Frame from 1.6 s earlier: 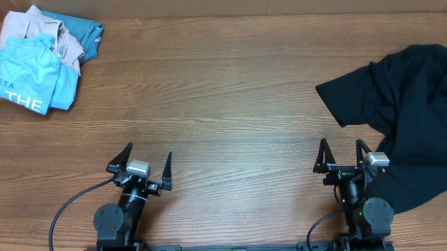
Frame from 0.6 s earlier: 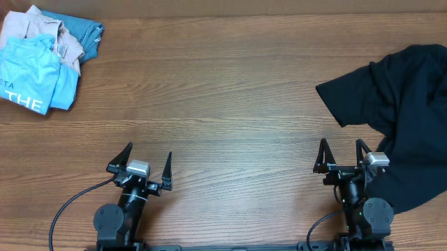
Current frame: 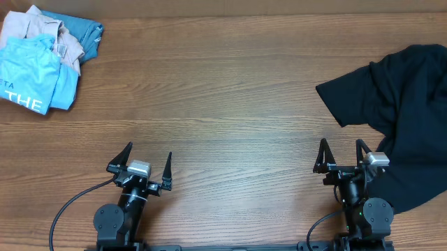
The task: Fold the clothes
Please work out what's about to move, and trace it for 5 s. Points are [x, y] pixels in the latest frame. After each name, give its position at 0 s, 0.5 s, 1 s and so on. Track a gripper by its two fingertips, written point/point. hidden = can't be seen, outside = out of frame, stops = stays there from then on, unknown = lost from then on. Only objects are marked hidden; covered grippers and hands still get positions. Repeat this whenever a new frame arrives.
black t-shirt: [405, 120] [405, 120] [405, 120] [405, 120] [405, 120] [405, 120] [405, 120] [405, 120] [403, 120] [368, 112] [351, 110]
robot's left gripper: [132, 144]/[169, 152] [126, 138]/[166, 147] [126, 136]/[167, 146] [141, 95]/[178, 115] [167, 86]/[193, 93] [161, 69]/[195, 81] [164, 75]/[196, 86] [164, 75]/[196, 86] [164, 75]/[196, 86] [164, 76]/[196, 86] [180, 68]/[210, 78]
robot's right gripper: [322, 140]/[356, 140] [343, 136]/[384, 130] [353, 86]/[402, 86] [327, 61]/[365, 59] [321, 77]/[354, 78] [324, 99]/[355, 105] [335, 105]/[364, 112] [332, 116]/[355, 121] [340, 103]/[341, 103] [286, 50]/[286, 50] [240, 76]/[241, 76]

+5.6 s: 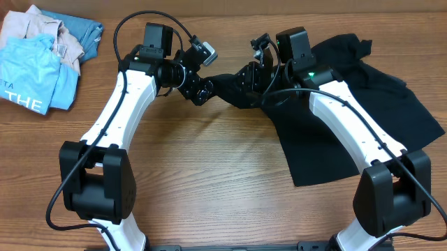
black t-shirt: [345, 110] [343, 110] [342, 109] [342, 109] [342, 109] [335, 103] [300, 68] [273, 73] [244, 77] [234, 76] [236, 77]
robot's left gripper: [198, 70]/[218, 90] [209, 76]/[209, 76] [209, 75]/[209, 75] [209, 74]/[209, 75] [208, 74]/[208, 75] [208, 74]/[208, 74] [198, 29]/[198, 29] [147, 28]/[147, 28] [105, 37]/[105, 37] [69, 32]/[69, 32] [50, 53]/[50, 53]
robot's right gripper: [228, 85]/[228, 85] [277, 81]/[301, 94] [322, 143]/[335, 175] [293, 167]/[305, 198] [296, 165]/[304, 190] [315, 184]/[315, 184] [363, 65]/[363, 65] [369, 5]/[369, 5] outside outside outside

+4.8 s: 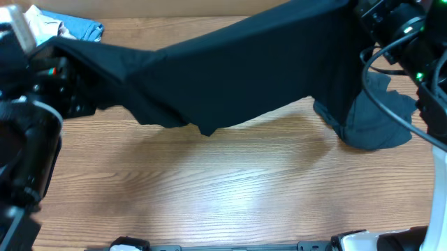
black t-shirt: [234, 71] [239, 85] [243, 100] [241, 102] [228, 87] [223, 81] stops
crumpled dark navy garment: [366, 113] [366, 113] [366, 113] [366, 113] [366, 113] [366, 113] [367, 115] [379, 120] [399, 128] [419, 135] [423, 137]
robot's left gripper: [60, 42]/[60, 42] outside [120, 25]/[120, 25] [107, 20]/[107, 20] [122, 38]/[154, 34] [124, 38]/[162, 33] [128, 47]/[166, 41] [128, 52]/[165, 48] [147, 57]/[184, 56] [168, 113]/[203, 109] [163, 155]/[196, 141]
robot's right gripper: outside outside outside outside outside/[288, 16] [341, 67]/[345, 71] [326, 104]/[329, 107] [381, 123]/[383, 127] [339, 94]/[354, 120] [293, 94]/[318, 107] [294, 88]/[319, 102]

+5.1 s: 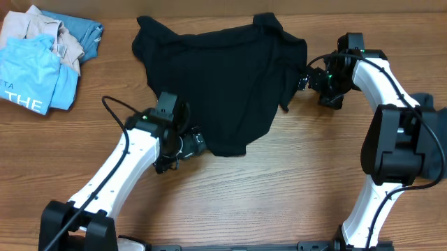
black t-shirt: [223, 81] [223, 81] [222, 81] [219, 80] [216, 81] [213, 82] [212, 83] [208, 85] [202, 85] stops
robot's left gripper: [172, 163]/[201, 147] [180, 157]/[202, 139] [177, 144]/[183, 138] [166, 142]/[172, 135] [154, 143]/[160, 137] [152, 143]/[159, 136] [152, 143]/[159, 136] [150, 140]/[154, 138] [118, 148]/[132, 135] [178, 138]/[200, 135] [198, 139]/[224, 144]
robot's right gripper: [294, 89]/[318, 102] [293, 90]/[317, 104] [292, 101]/[305, 108] [279, 102]/[296, 107] [279, 106]/[297, 111] [277, 109]/[294, 114] [278, 119]/[279, 119] [292, 105]/[292, 105] [318, 101]/[318, 101] stops

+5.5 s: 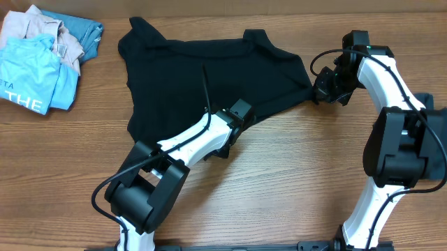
robot's left gripper: [189, 141]/[212, 147] [179, 115]/[179, 115] [125, 107]/[145, 104] [137, 109]/[171, 104] [211, 118]/[244, 107] [169, 138]/[179, 106] [173, 120]/[180, 88] [188, 122]/[220, 116] [179, 115]/[207, 120] [170, 115]/[197, 120] [168, 117]/[178, 118]

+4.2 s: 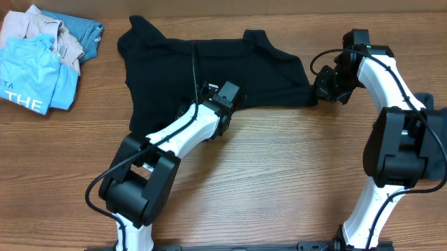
black t-shirt: [197, 78] [197, 78] [197, 78] [198, 77] [199, 76] [199, 75] [199, 75] [199, 73] [255, 66] [241, 52] [258, 50]
robot's left gripper: [178, 115]/[206, 120] [166, 116]/[181, 119] [174, 111]/[174, 112] [173, 104]/[177, 104] [178, 104]/[178, 104] [186, 90]/[186, 90] [187, 90]/[187, 90] [186, 86]/[187, 86] [156, 35]/[157, 35] outside outside
robot's right gripper: [314, 95]/[317, 97] [314, 96]/[317, 97] [314, 95]/[317, 97] [314, 95]/[317, 97] [314, 96]/[316, 97] [311, 97]/[328, 109] [306, 94]/[324, 106] [310, 97]/[310, 97] [360, 11]/[360, 11] outside outside

